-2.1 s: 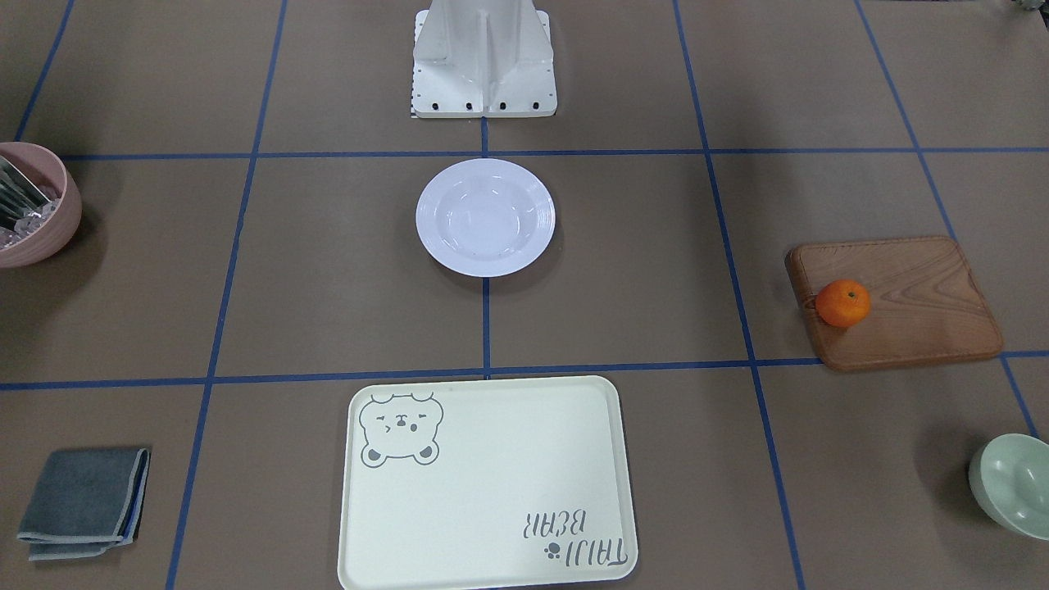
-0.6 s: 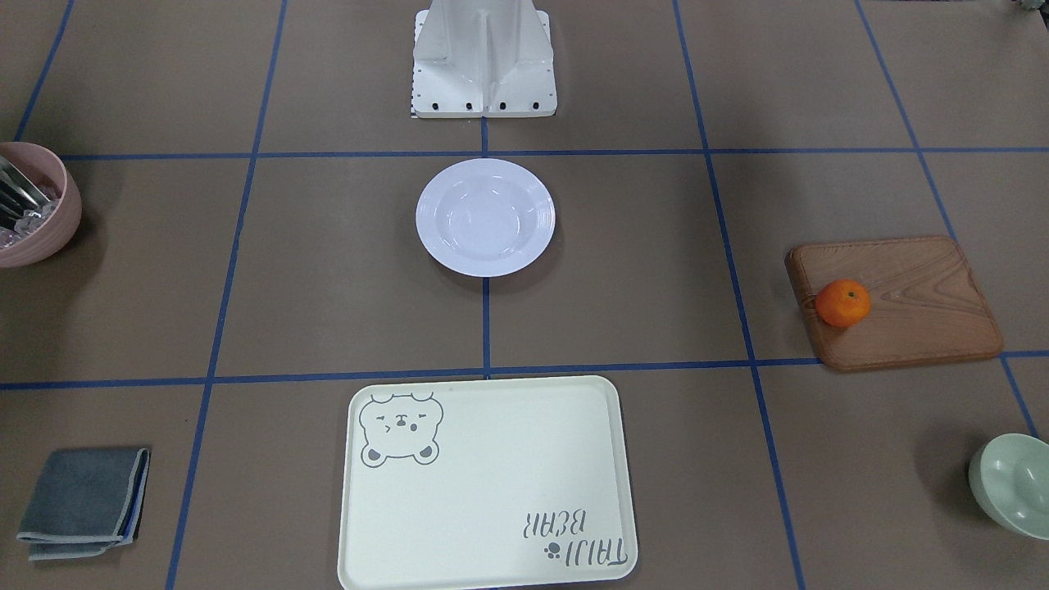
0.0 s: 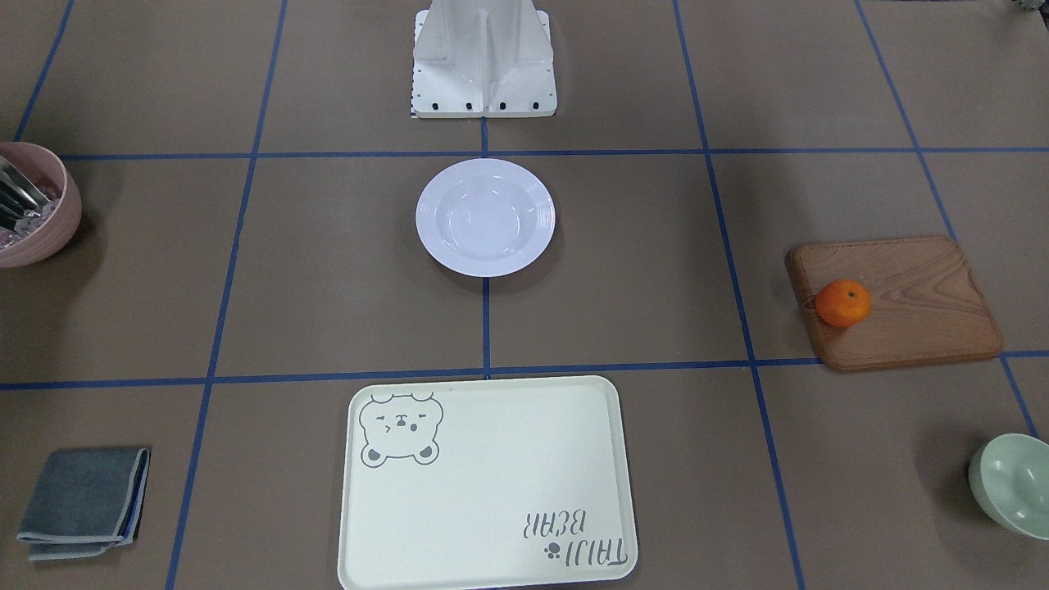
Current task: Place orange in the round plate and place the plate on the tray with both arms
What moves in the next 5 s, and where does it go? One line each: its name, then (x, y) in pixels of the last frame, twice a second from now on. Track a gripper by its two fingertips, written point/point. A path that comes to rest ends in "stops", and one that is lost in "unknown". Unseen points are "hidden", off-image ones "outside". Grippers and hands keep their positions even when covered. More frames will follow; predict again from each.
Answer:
orange: (842, 303) (842, 303) (842, 303) (842, 303) (843, 303) (845, 303) (841, 302) (782, 283) (710, 264) (619, 242) (528, 221)
robot's left gripper: outside outside (1037, 275)/(969, 253) (934, 293)/(873, 282) (897, 310)/(840, 300) (876, 322)/(820, 311) (860, 323)/(819, 314) (822, 304)/(780, 293) (700, 279)/(654, 276) (569, 228)/(526, 230) (512, 223)/(471, 228)
robot's right gripper: outside outside outside (50, 250)/outside (110, 260)/(48, 261) (117, 261)/(54, 262) (122, 261)/(60, 263) (128, 261)/(66, 263) (168, 259)/(116, 259) (212, 257)/(176, 252) (263, 243)/(237, 241)

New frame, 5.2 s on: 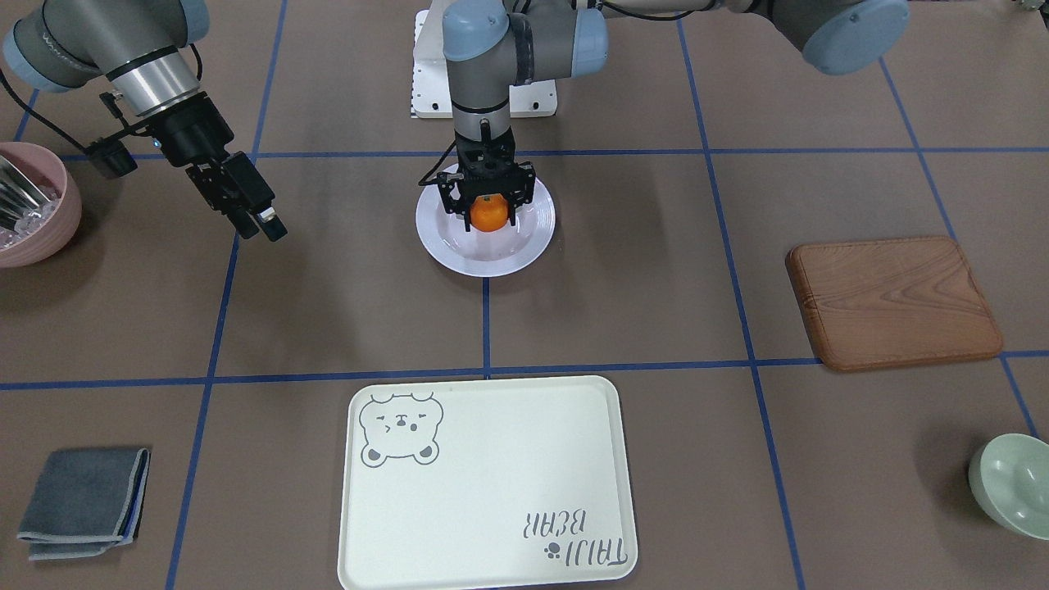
orange: (488, 211) (488, 213) (488, 215) (488, 215) (488, 215) (488, 215) (490, 217) (495, 222) (499, 227) (504, 246) (509, 267)
round white plate: (485, 216) (485, 216) (485, 216) (485, 216) (485, 216) (485, 216) (487, 218) (490, 223) (494, 227) (497, 238) (499, 250)
robot's left gripper: (510, 225)/(470, 230) (510, 214)/(456, 219) (595, 224)/(532, 223) (817, 274)/(745, 276) outside/(990, 267) outside outside outside outside outside outside
robot's right gripper: (278, 237)/(253, 236) (317, 221)/(289, 223) (347, 205)/(319, 208) (369, 188)/(347, 188) (377, 184)/(356, 184) (411, 188)/(394, 187) (448, 184)/(430, 182) (459, 186)/(443, 185) (456, 192)/(452, 192) (456, 183)/(455, 183) (461, 174)/(461, 174)

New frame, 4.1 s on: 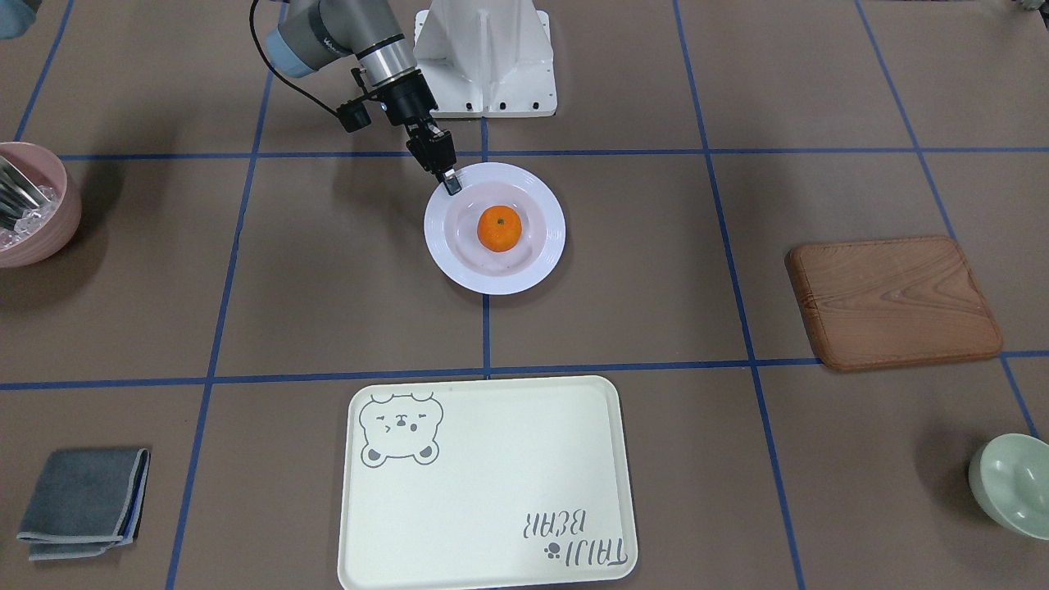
orange: (500, 228) (505, 249) (510, 271) (513, 305) (502, 397) (491, 490) (489, 506) (490, 493) stops
round white plate: (495, 228) (497, 240) (500, 252) (501, 279) (495, 371) (490, 464) (491, 484) (493, 475) stops
robot's right gripper: (456, 192)/(452, 191) (457, 181)/(456, 181) (463, 174)/(463, 175) (446, 217)/(446, 218) (443, 358)/(443, 357) (462, 432)/(462, 430) (485, 403)/(483, 401) (493, 355)/(463, 338) (424, 334)/(368, 311) (202, 332)/(125, 322) outside

